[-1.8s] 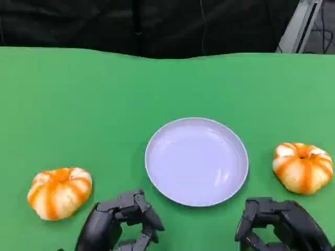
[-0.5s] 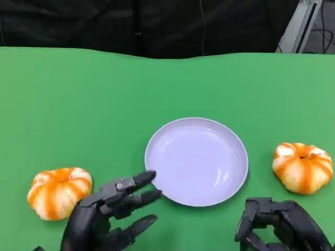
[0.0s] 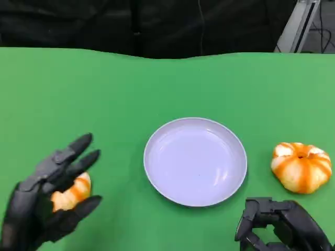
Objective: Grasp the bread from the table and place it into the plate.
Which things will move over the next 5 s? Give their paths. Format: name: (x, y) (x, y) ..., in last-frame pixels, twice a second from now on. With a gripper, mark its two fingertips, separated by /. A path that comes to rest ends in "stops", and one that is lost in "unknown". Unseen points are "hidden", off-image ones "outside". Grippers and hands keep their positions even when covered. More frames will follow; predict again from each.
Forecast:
left gripper: (101, 198)/(91, 135) (52, 190)/(41, 127) (53, 206)/(46, 144) (55, 220)/(52, 159) (59, 223)/(57, 164) (63, 216)/(62, 162) (62, 215)/(62, 163) (63, 215)/(63, 169) (63, 214)/(65, 173) (62, 213)/(66, 175) (61, 211)/(66, 177)

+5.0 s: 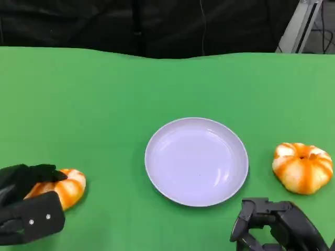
orange striped bread roll: (54, 192) (54, 189) (84, 164) (129, 150) (157, 151) (185, 152) (197, 159) (200, 166) (198, 172) stops
left gripper: (61, 211)/(66, 177) (64, 210)/(62, 180) (87, 194)/(89, 158) (130, 181)/(135, 147) (153, 179)/(163, 147) (175, 177)/(192, 148) (184, 176)/(205, 153) (190, 171)/(208, 147) (193, 165)/(204, 136) (189, 156)/(197, 120) (175, 146)/(183, 104)
right gripper: (241, 234)/(232, 241) (240, 235)/(231, 242) (239, 236)/(230, 243) (238, 238)/(229, 245) (237, 238)/(228, 245) stops

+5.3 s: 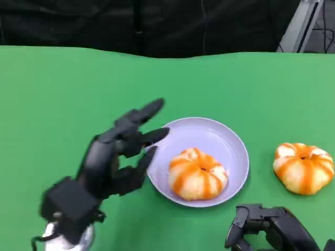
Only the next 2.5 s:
left gripper: (157, 146)/(163, 100) (139, 175)/(147, 128) (140, 198)/(146, 153) (145, 214)/(146, 173) (148, 219)/(155, 199) (145, 219)/(158, 221)

